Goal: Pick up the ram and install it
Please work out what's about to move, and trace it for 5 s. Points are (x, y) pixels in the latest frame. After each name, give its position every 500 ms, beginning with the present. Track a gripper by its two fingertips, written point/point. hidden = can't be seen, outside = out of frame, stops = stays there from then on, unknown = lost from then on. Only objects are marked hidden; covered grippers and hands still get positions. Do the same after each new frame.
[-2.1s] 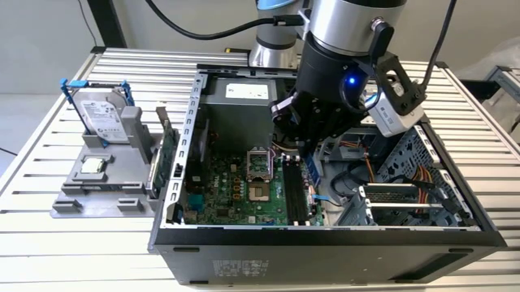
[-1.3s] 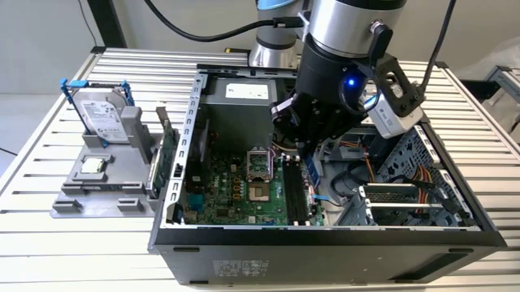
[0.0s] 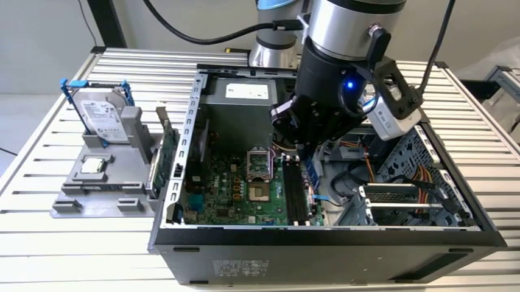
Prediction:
blue RAM stick: (305, 156) (305, 158) (304, 161) (304, 164) (303, 165) (303, 165) (302, 166) stops
black robot gripper: (301, 157)/(308, 156) (301, 159)/(308, 157) (301, 161)/(308, 160) (301, 164)/(307, 162) (300, 165)/(306, 163) (299, 165)/(306, 164) (299, 166)/(305, 165) stops

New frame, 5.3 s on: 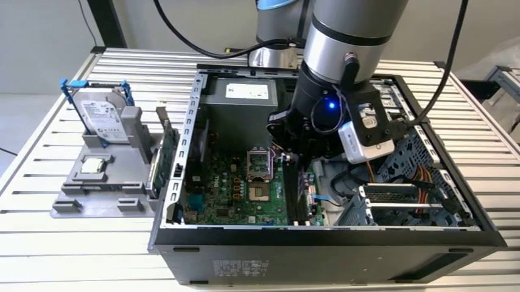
blue RAM stick: (300, 170) (302, 171) (303, 173) (304, 174) (305, 174) (305, 175) (306, 176) stops
black robot gripper: (297, 169)/(304, 168) (299, 170)/(306, 169) (301, 171)/(307, 171) (302, 172)/(308, 171) (302, 173)/(309, 172) (303, 173)/(309, 173) (303, 174)/(310, 174) stops

